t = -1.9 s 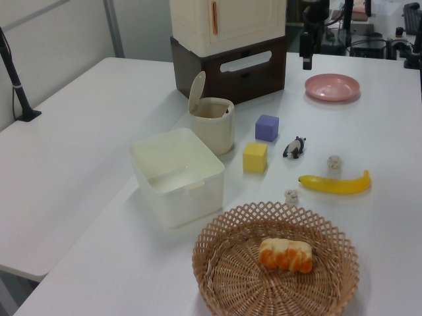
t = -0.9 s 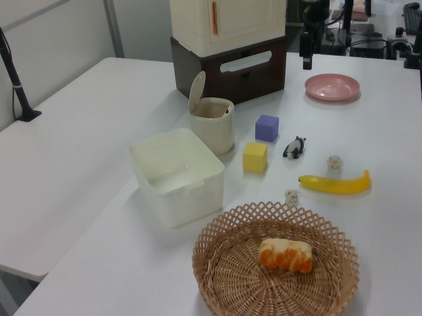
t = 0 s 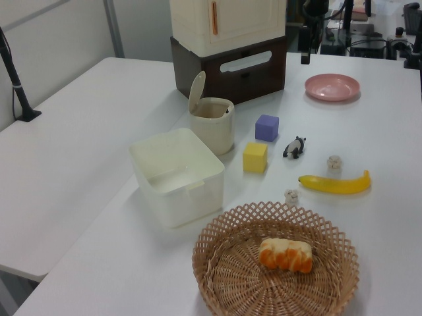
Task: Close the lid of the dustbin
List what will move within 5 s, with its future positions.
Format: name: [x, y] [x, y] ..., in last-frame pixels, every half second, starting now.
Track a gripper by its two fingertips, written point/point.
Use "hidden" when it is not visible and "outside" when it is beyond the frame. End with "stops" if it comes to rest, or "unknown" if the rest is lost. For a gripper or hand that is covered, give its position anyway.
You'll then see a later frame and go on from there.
gripper: [315, 49]/[306, 64] [314, 49]/[306, 64] [311, 59]/[309, 63] [309, 60]/[309, 60] [293, 53]/[292, 53] [262, 43]/[262, 43] [239, 50]/[239, 50] [225, 54]/[225, 54] [221, 51]/[221, 51] [218, 51]/[217, 51] [217, 54]/[217, 54]

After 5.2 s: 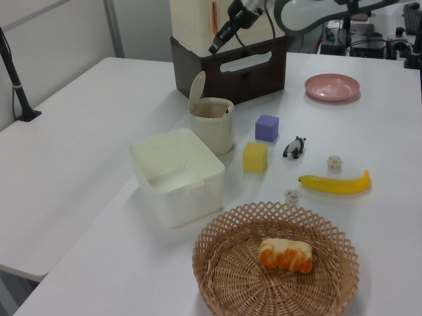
cream dustbin lid: [196, 92] [196, 92] [197, 92] [201, 93] [207, 99] [210, 105] stops
gripper: [212, 52]/[212, 52] [201, 57]/[201, 57] [196, 67]/[196, 67] [196, 76]/[196, 76] [208, 93]/[208, 94] [215, 110]/[215, 110] [216, 107]/[216, 107] [242, 73]/[241, 73] [285, 60]/[285, 60] [308, 49]/[304, 54] [312, 42]/[303, 55]

